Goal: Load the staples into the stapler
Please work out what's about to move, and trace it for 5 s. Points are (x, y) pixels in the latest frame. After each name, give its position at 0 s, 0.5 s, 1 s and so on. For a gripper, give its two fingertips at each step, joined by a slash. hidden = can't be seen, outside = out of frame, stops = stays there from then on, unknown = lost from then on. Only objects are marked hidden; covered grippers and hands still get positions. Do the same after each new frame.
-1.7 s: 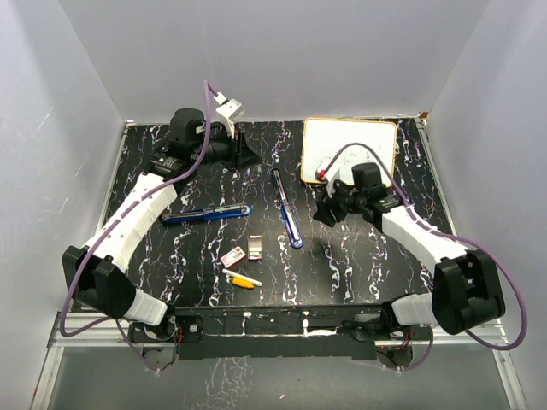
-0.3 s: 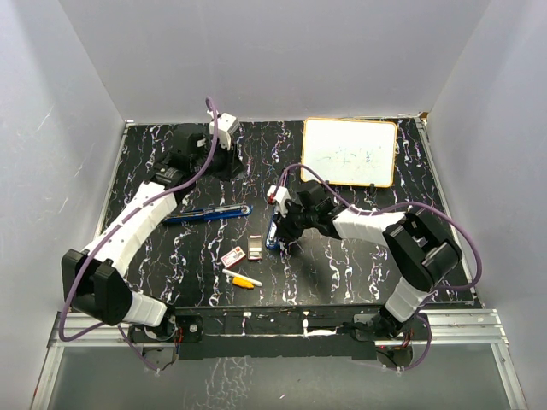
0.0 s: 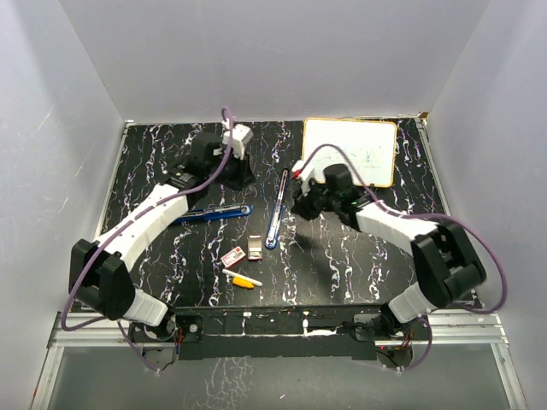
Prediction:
robot's left gripper: (253, 178)/(257, 179) (271, 202)/(275, 203) (273, 208)/(277, 209) stops
robot's right gripper: (290, 211)/(294, 205) (336, 195)/(342, 190) (347, 191)/(354, 187) (351, 192)/(359, 187) stops

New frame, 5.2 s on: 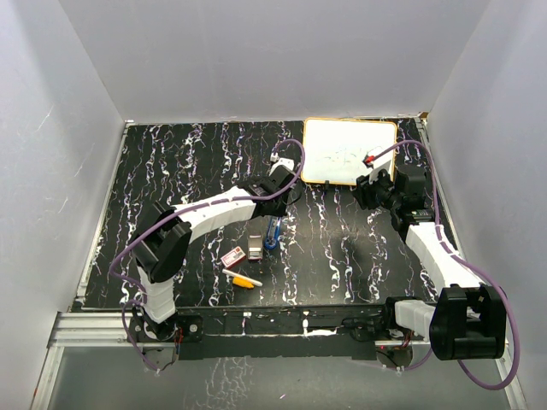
robot's left gripper: (275, 208)/(279, 209) (274, 211)/(278, 212) (274, 211)/(278, 212) (274, 211)/(278, 212) (274, 211)/(278, 212) (275, 212)/(279, 212) (275, 213)/(279, 213) (275, 216)/(279, 217) (275, 217)/(279, 218) stops

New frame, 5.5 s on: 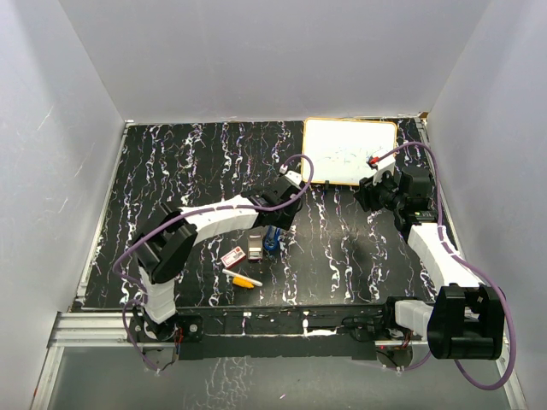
blue stapler: (278, 208) (279, 210) (280, 211) (282, 214) (284, 217) (288, 223) (297, 231) (305, 237) stops
robot's left gripper: (272, 216)/(286, 222) (274, 220)/(288, 229) (272, 221)/(285, 231) (271, 221)/(281, 227) (273, 224)/(276, 227) (272, 229)/(275, 232) (279, 237)/(281, 241) (288, 235)/(289, 242) (286, 223)/(289, 243) (274, 211)/(278, 230) (285, 211)/(291, 227)
robot's right gripper: (354, 194)/(364, 188) (353, 194)/(363, 188) (353, 195)/(363, 189) (353, 195)/(363, 189) (352, 196)/(362, 190) (351, 197)/(362, 190) (346, 208)/(356, 199) (347, 238)/(356, 222) (350, 241)/(360, 223) (351, 244)/(359, 228) (349, 239)/(355, 227)

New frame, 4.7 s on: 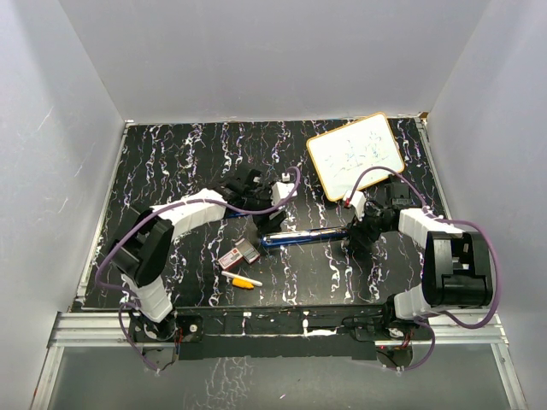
blue stapler: (307, 237) (307, 237) (307, 237) (307, 236) (306, 235) (306, 234) (300, 233) (294, 235) (287, 238) stops
robot's left gripper: (277, 212)/(281, 230) (288, 213)/(295, 229) (291, 218)/(297, 234) (292, 218)/(298, 233) (291, 217)/(297, 232) (292, 215)/(297, 230) (290, 217)/(296, 232) (289, 218)/(295, 234) (290, 220)/(295, 236) stops
robot's right gripper: (350, 242)/(357, 227) (349, 238)/(354, 227) (350, 236)/(353, 229) (350, 236)/(353, 230) (350, 237)/(353, 230) (349, 230)/(352, 224) (342, 220)/(344, 214) (316, 213)/(318, 207) (309, 226)/(309, 222) (301, 236)/(304, 216) (293, 237)/(295, 221)

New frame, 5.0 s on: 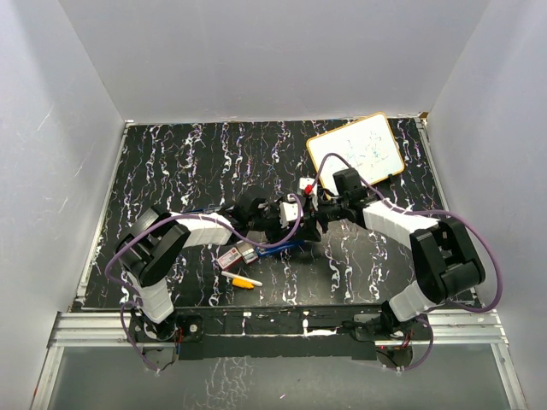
blue stapler: (285, 241) (283, 241) (282, 242) (282, 242) (281, 242) (281, 243) (281, 243) (282, 241) (289, 238) (299, 237) (303, 237)
robot's left gripper: (291, 221)/(294, 238) (290, 221)/(293, 239) (290, 222)/(293, 241) (288, 222)/(292, 241) (285, 222)/(289, 242) (282, 223)/(286, 242) (280, 223)/(284, 242) (278, 222)/(282, 242) (275, 226)/(279, 245) (262, 217)/(267, 236) (238, 189)/(251, 211)
robot's right gripper: (293, 237)/(295, 222) (293, 234)/(293, 225) (297, 235)/(298, 227) (297, 235)/(298, 227) (295, 236)/(296, 228) (294, 237)/(295, 229) (294, 237)/(295, 229) (294, 237)/(295, 229) (297, 234)/(299, 226) (301, 234)/(303, 227) (300, 237)/(302, 230)

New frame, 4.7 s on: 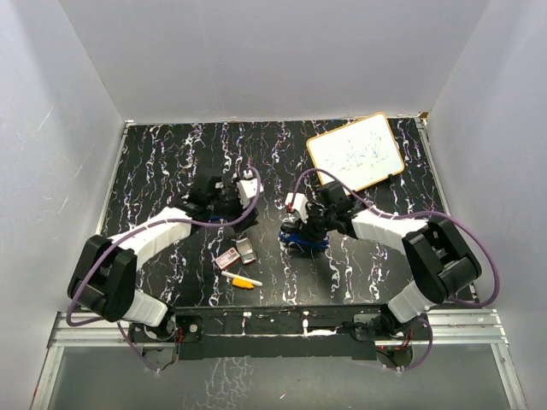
blue stapler: (303, 237) (303, 237) (303, 237) (303, 237) (303, 237) (303, 237) (302, 230) (303, 221) stops
robot's left gripper: (250, 203)/(258, 222) (230, 181)/(247, 205) (208, 180)/(231, 201) (192, 177)/(219, 194) (190, 178)/(217, 195) (183, 177)/(210, 194) (167, 177)/(196, 193) (141, 194)/(167, 208) (156, 203)/(172, 222) (164, 203)/(171, 224) (169, 213)/(171, 228)
robot's right gripper: (300, 238)/(303, 231) (300, 241)/(304, 229) (294, 238)/(300, 218) (291, 233)/(296, 213) (292, 235)/(295, 222) (291, 233)/(293, 226) (291, 220)/(294, 213) (292, 227)/(300, 211) (275, 211)/(282, 191) (253, 221)/(258, 203) (239, 216)/(243, 202)

